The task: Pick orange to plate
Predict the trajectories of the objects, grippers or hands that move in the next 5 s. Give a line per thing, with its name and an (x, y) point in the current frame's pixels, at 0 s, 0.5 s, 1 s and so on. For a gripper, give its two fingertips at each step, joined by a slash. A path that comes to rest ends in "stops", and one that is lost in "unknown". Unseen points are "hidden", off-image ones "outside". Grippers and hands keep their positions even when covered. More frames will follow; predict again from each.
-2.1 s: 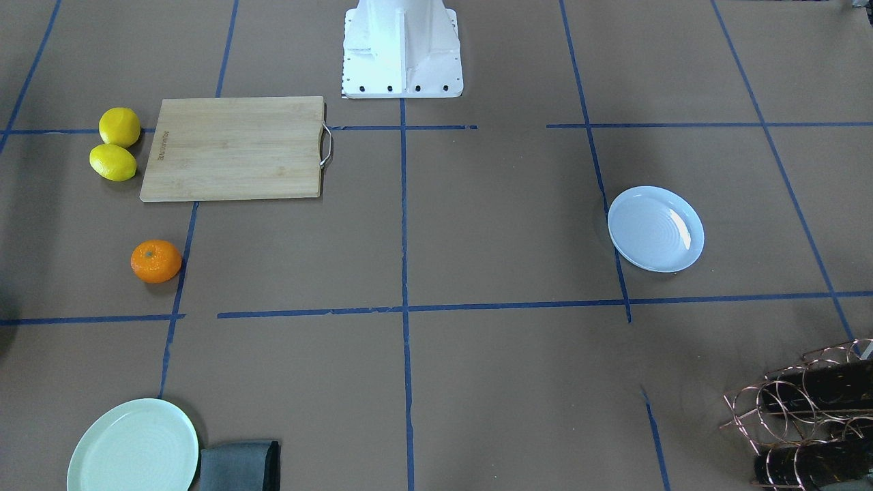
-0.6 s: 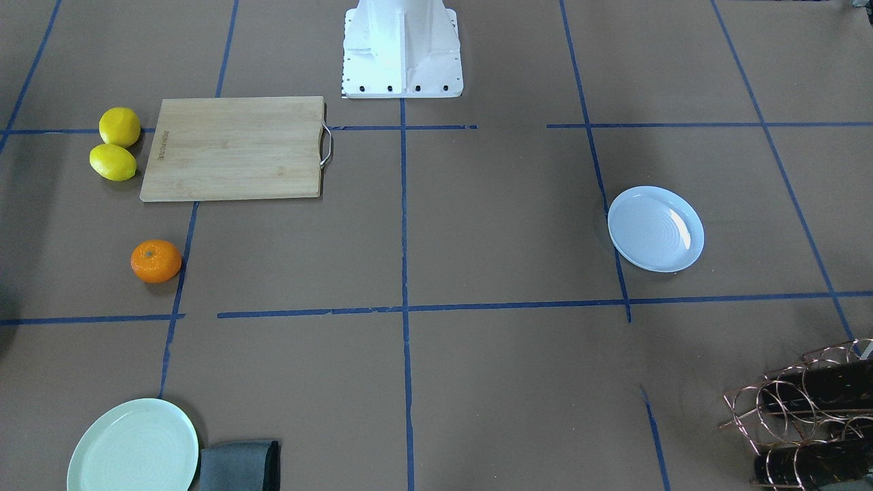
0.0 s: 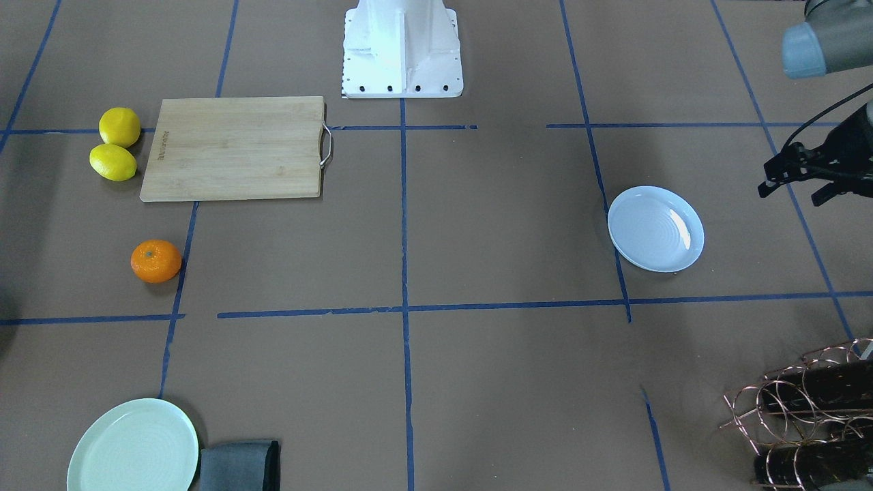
pale blue plate: (656, 229) (656, 229) (656, 229) (656, 229) (638, 225) (598, 220) (509, 217) (420, 213) (401, 217) stops
robot's left gripper: (815, 202)/(765, 193) (757, 224)/(712, 219) (732, 227)/(692, 223) (711, 228)/(685, 224) (700, 229)/(683, 227) (644, 224)/(642, 224) (521, 208)/(519, 208) (457, 214)/(456, 214) (449, 215)/(446, 215) (450, 204)/(421, 194) (457, 201)/(417, 187)
robot's right gripper: outside outside outside outside outside outside outside outside outside (9, 200)/outside (120, 232)/(69, 238)

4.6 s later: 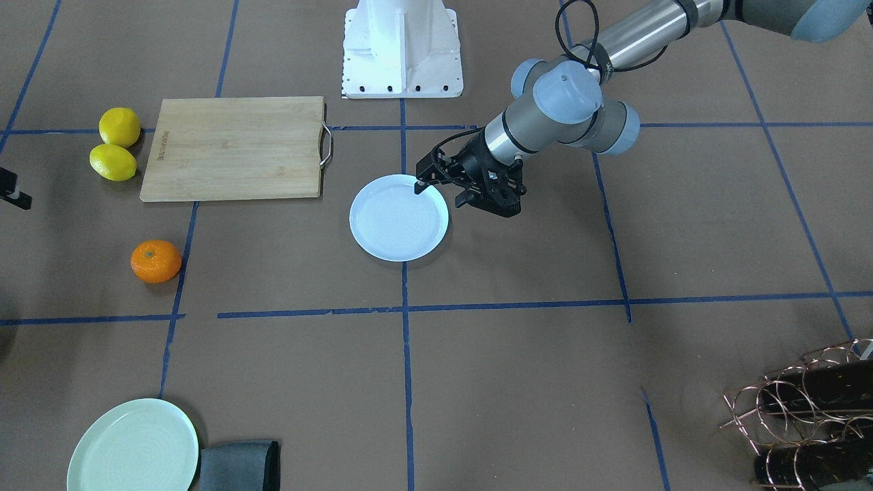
orange: (155, 261) (155, 261) (155, 261) (155, 261) (155, 261) (155, 261) (192, 254) (291, 236) (364, 222) (396, 214) (394, 213)
robot's left gripper: (453, 203)/(418, 190) (459, 202)/(418, 188) (462, 204)/(422, 190) (463, 204)/(423, 191) (463, 204)/(423, 190) (463, 204)/(423, 190) (463, 201)/(422, 186) (494, 189)/(454, 171) (543, 197)/(503, 178) stops
robot's right gripper: (34, 206)/outside (131, 234)/(81, 240) (165, 241)/(115, 245) (183, 253)/(133, 256) (180, 261)/(130, 264) (182, 261)/(132, 263) (196, 262)/(157, 264) (311, 244)/(274, 247) (408, 222)/(372, 225) (422, 217)/(387, 219) (417, 219)/(382, 220)

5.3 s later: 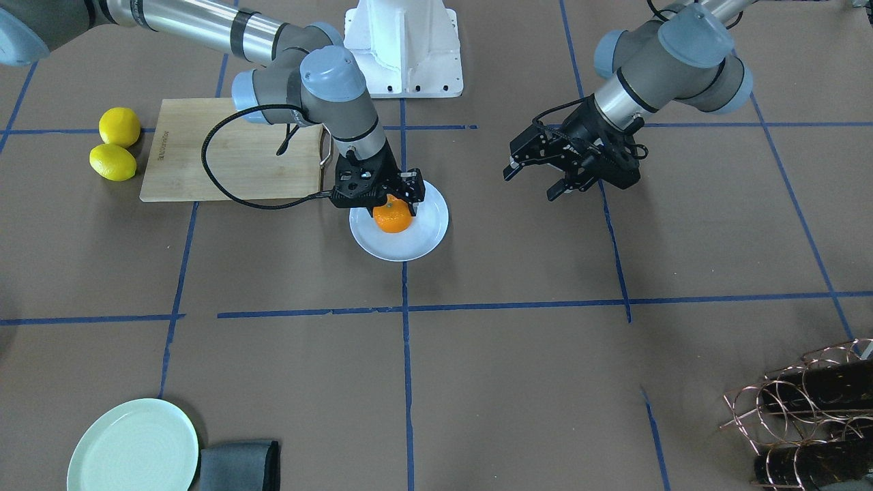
robot's left gripper: (546, 197)/(506, 177) (549, 197)/(509, 177) (621, 218)/(579, 199) (746, 231)/(697, 210) outside/(821, 190) outside outside outside outside outside outside
robot's right gripper: (418, 216)/(380, 217) (414, 200)/(369, 203) (307, 193)/(259, 197) (109, 229)/(55, 238) outside outside outside outside outside outside outside

